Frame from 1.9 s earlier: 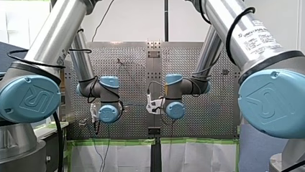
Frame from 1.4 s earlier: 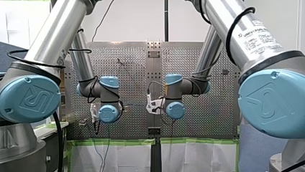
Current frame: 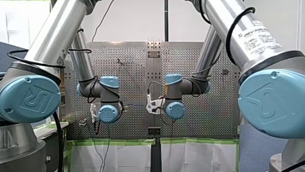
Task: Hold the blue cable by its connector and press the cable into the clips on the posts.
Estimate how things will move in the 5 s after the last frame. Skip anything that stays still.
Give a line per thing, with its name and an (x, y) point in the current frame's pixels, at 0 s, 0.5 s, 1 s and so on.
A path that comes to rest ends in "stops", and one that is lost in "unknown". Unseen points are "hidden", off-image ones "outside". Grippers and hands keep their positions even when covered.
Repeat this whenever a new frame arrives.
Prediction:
blue cable: (109, 129) (109, 129) (109, 129) (109, 129) (109, 129) (109, 129) (107, 131) (104, 135) (103, 133) (103, 131) (103, 124)
robot's left gripper: (120, 105) (120, 105) (120, 105) (120, 105) (120, 105) (120, 105) (120, 105) (111, 119) (111, 118) (113, 110) (109, 101)
robot's right gripper: (162, 102) (162, 102) (162, 102) (162, 102) (162, 102) (162, 102) (162, 102) (167, 116) (170, 129) (165, 113) (159, 94)

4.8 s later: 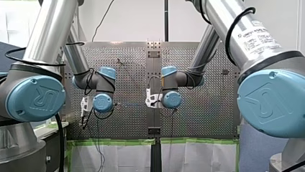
blue cable: (103, 127) (103, 120) (104, 113) (103, 108) (102, 105) stops
robot's left gripper: (110, 105) (111, 93) (112, 75) (111, 68) (110, 61) (110, 57) (111, 59) (112, 60) (111, 61) stops
robot's right gripper: (162, 102) (156, 87) (152, 81) (149, 72) (146, 65) (144, 60) stops

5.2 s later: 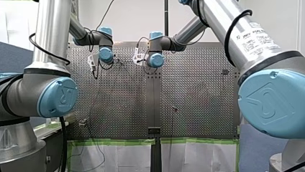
blue cable: (101, 104) (100, 102) (98, 101) (97, 100) (99, 100) (101, 100) (103, 100) (104, 101) (106, 101) stops
robot's left gripper: (110, 60) (111, 64) (110, 63) (110, 63) (108, 65) (109, 64) (109, 67) (112, 64) (113, 61) (117, 61) (117, 59)
robot's right gripper: (145, 62) (148, 65) (151, 64) stops

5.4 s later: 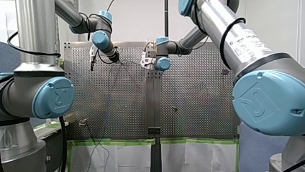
blue cable: (108, 101) (107, 101) (107, 101) (107, 101) (107, 102) (107, 101) (109, 100) (111, 99) (111, 98) (107, 95) (106, 93)
robot's left gripper: (117, 58) (121, 55) (127, 59) (128, 65) (127, 62) (127, 58) (125, 56) (126, 55) (129, 58) (134, 70) (136, 75)
robot's right gripper: (152, 65) (152, 66) (152, 66) (151, 66) (151, 68) (151, 68) (151, 69) (151, 69) (153, 71) (158, 79) (163, 83)

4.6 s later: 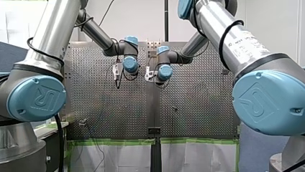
blue cable: (106, 95) (107, 93) (108, 92) (107, 90) (107, 90) (108, 89) (110, 89) (113, 88) stops
robot's left gripper: (135, 71) (136, 76) (139, 84) (144, 92) (151, 94) (155, 101) (160, 105) (167, 109) (166, 109) (168, 115) (170, 116)
robot's right gripper: (159, 81) (163, 82) (168, 88) (174, 94) (177, 101) (183, 107) (191, 108) (191, 108) (193, 110) (195, 110) (199, 109)

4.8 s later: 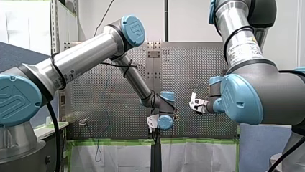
robot's left gripper: (170, 116) (172, 113) (171, 111) (171, 111) (170, 108) (169, 111) (168, 109) (168, 105) (163, 106) (161, 107) (160, 110)
robot's right gripper: (197, 110) (201, 107) (201, 107) (201, 108) (200, 108) (200, 108) (201, 107) (202, 105) stops

